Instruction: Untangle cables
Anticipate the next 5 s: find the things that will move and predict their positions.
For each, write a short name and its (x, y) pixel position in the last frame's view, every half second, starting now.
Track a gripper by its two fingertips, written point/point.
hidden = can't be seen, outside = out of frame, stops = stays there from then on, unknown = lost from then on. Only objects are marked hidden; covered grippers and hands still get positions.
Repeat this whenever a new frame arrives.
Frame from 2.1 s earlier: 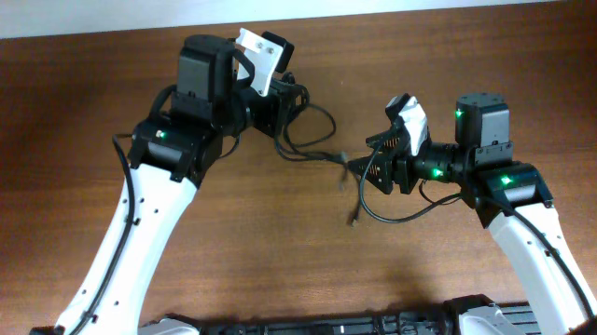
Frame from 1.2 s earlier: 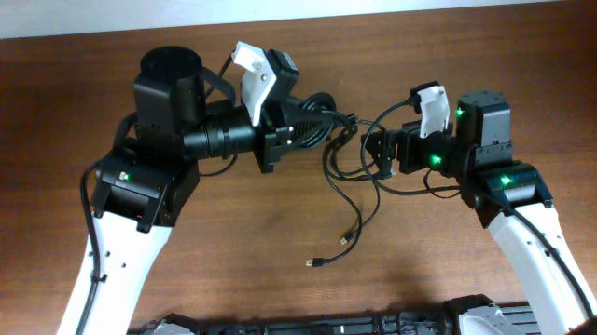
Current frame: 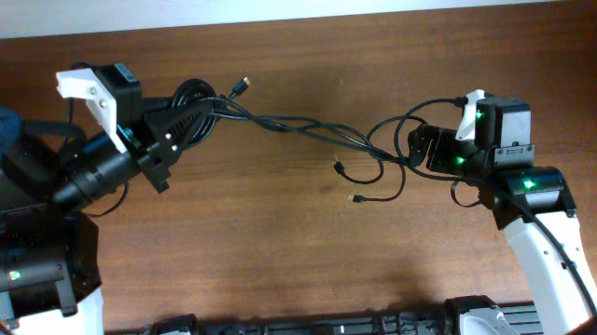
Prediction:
black cable: (233, 116) (219, 119) (203, 135) (262, 122) (301, 107) (302, 100) (308, 97) (301, 80) (294, 79) (289, 102) (284, 128)
black cable: (303, 142) (287, 147) (229, 171) (273, 157) (304, 142) (306, 137) (308, 134) (304, 121) (299, 122) (303, 135) (305, 152)
black cable: (285, 135) (270, 140) (222, 167) (267, 151) (297, 136) (299, 130) (301, 128) (296, 114) (291, 113) (296, 127) (299, 146)
robot's left gripper: (201, 99)/(203, 100) (189, 103)/(190, 105) (193, 107)/(195, 108) (273, 101)/(274, 103) (300, 78)/(301, 80) (300, 71)/(301, 73) (312, 74)/(313, 76) (297, 40)/(299, 42) (294, 48)/(295, 49) (288, 87)/(290, 88) (282, 127)/(284, 128)
robot's right gripper: (414, 138)/(461, 147) (392, 146)/(401, 143) (369, 159)/(386, 137) (332, 220)/(340, 183) (315, 214)/(325, 182) (319, 197)/(325, 177) (317, 193)/(324, 173) (305, 173)/(309, 155) (308, 164)/(308, 164) (311, 147)/(311, 147) (332, 97)/(332, 97)

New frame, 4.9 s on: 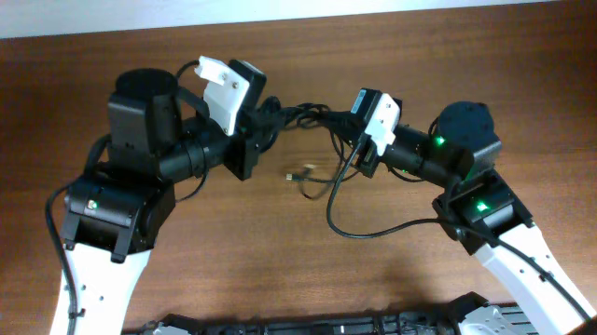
black cable: (285, 125) (278, 140) (285, 107) (301, 106) (317, 105) (325, 101) (327, 96) (307, 103) (287, 110) (271, 104) (289, 104)
black cable: (308, 147) (296, 173) (300, 147) (312, 147) (324, 146) (330, 144) (332, 140) (333, 149) (334, 158) (307, 148) (307, 145)
black cable: (301, 141) (291, 165) (295, 139) (306, 138) (317, 138) (322, 135) (323, 130) (322, 139) (321, 147) (296, 136) (299, 134)
robot's left gripper: (282, 117)/(283, 118) (283, 125)/(285, 126) (287, 85)/(289, 86) (313, 107)/(314, 109) (319, 96)/(320, 99) (322, 92)/(323, 94) (326, 85)/(326, 87) (323, 83)/(324, 86) (272, 74)/(273, 75) (261, 63)/(262, 65) (289, 74)/(291, 75)
robot's right gripper: (321, 113)/(321, 113) (351, 120)/(353, 119) (358, 171)/(376, 158) (367, 135)/(405, 141) (347, 158)/(366, 157) (347, 158)/(359, 158) (342, 156)/(356, 155) (347, 143)/(347, 143) (367, 137)/(367, 137) (368, 138)/(366, 136) (348, 139)/(372, 139)

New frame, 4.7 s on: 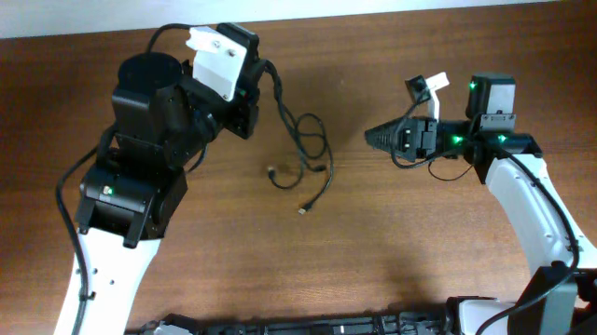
black cable: (265, 100) (306, 106) (320, 102) (304, 90) (270, 87) (277, 109) (336, 150) (388, 169) (396, 154) (410, 125) (424, 96)
black cable: (293, 142) (316, 147) (327, 146) (340, 133) (309, 142) (292, 163) (320, 188) (357, 211) (370, 212) (381, 199) (392, 186)
black cable: (284, 130) (309, 137) (321, 136) (326, 121) (293, 115) (279, 136) (325, 171) (371, 189) (377, 188) (387, 162) (397, 136)
robot's left gripper: (261, 63)/(263, 64) (315, 85)/(316, 87) (323, 83)/(324, 85) (311, 68)/(312, 70) (254, 53)/(256, 54) (260, 84)/(261, 85) (351, 140)/(352, 141) (411, 166)/(412, 168) (390, 119)/(413, 167) (350, 109)/(389, 124) (383, 104)/(424, 119)
robot's right gripper: (366, 138)/(365, 136) (358, 145)/(388, 143) (350, 156)/(381, 148) (399, 168)/(444, 170) (453, 173)/(497, 191) (407, 163)/(438, 153) (402, 179)/(423, 140) (403, 177)/(419, 143) (413, 157)/(413, 156) (439, 112)/(439, 112) (442, 102)/(442, 102)

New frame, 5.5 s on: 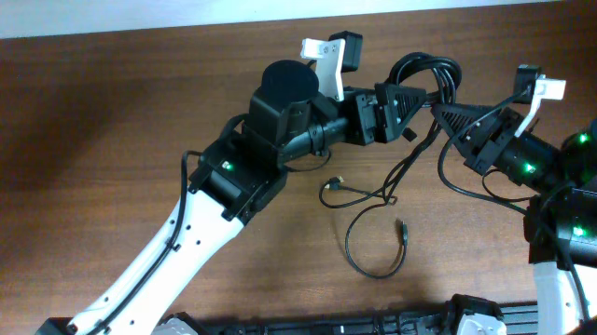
black cable: (422, 99) (425, 71) (396, 88) (390, 92) (372, 114) (351, 138) (346, 148) (341, 140) (337, 132) (345, 142) (347, 142)
black cable: (393, 190) (394, 167) (386, 182) (383, 182) (367, 183) (341, 187) (333, 189) (336, 186) (342, 182) (338, 187) (340, 187)
black cable: (396, 142) (396, 115) (378, 134) (373, 133) (350, 149) (329, 167) (321, 175) (316, 175) (317, 170) (319, 174) (321, 176)
robot's left gripper: (382, 96)/(424, 96) (392, 100)/(420, 93) (393, 88)/(410, 80) (383, 71)/(383, 71) (349, 106)/(349, 106) (329, 124)/(329, 124) (341, 134)/(341, 134) (321, 123)/(321, 123) (309, 117)/(309, 117) (333, 129)/(333, 129) (339, 129)/(339, 129)
robot's right gripper: (435, 107)/(435, 107) (443, 78)/(444, 78) (410, 93)/(410, 93) (401, 97)/(401, 97) (394, 121)/(427, 113) (367, 165)/(405, 136) (367, 142)/(384, 127) (370, 136)/(371, 136) (351, 156)/(392, 122) (372, 135)/(373, 134) (373, 134)/(373, 134)

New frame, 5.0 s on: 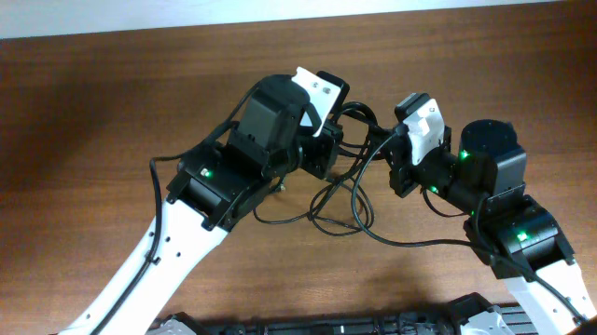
black cable: (347, 142) (341, 137) (340, 116) (346, 124) (349, 131) (352, 138) (359, 137) (336, 113) (339, 145) (342, 154) (342, 154)
black cable: (340, 187) (341, 185) (347, 175) (350, 177) (349, 180) (350, 183) (349, 182) (343, 175) (335, 203) (334, 210) (334, 210)
black cable: (321, 176) (318, 174) (321, 159) (324, 164) (324, 169) (326, 174) (326, 171) (312, 150) (307, 168) (306, 173) (306, 173)
robot's left gripper: (339, 129)/(339, 129) (319, 124)/(319, 124) (301, 108)/(301, 108) (320, 117)/(320, 117) (323, 126)/(323, 126) (337, 128)/(337, 128) (336, 123)/(336, 123) (287, 100)/(287, 100) (280, 90)/(334, 109) (204, 116)/(259, 112) (206, 121)/(260, 119)
robot's right gripper: (373, 134)/(373, 134) (370, 141)/(370, 141) (373, 140)/(373, 140) (361, 139)/(408, 109) (376, 121)/(429, 99) (378, 115)/(431, 103) (412, 135)/(464, 135) (407, 136)/(459, 130) (403, 140)/(455, 130) (355, 146)/(392, 134) (332, 124)/(356, 137)

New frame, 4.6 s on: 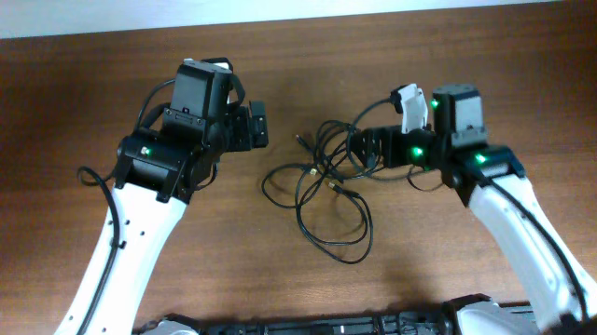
black cable: (342, 154) (342, 154) (342, 154) (342, 154) (364, 138) (400, 111) (437, 84) (476, 99) (481, 93) hidden (583, 223)
black cable: (334, 210) (334, 210) (334, 210) (334, 210) (340, 208) (349, 203) (359, 198) (390, 235) (392, 229) stops
black cable: (306, 173) (306, 173) (306, 173) (306, 173) (313, 169) (324, 162) (336, 155) (426, 213) (414, 198) stops
robot's right gripper: (348, 140)/(382, 136) (334, 124)/(359, 141) (335, 124)/(362, 143) (334, 110)/(357, 136) (321, 108)/(340, 133) (317, 138)/(317, 138) (448, 44)/(448, 44) (485, 41)/(485, 42) (465, 23)/(466, 23) outside outside

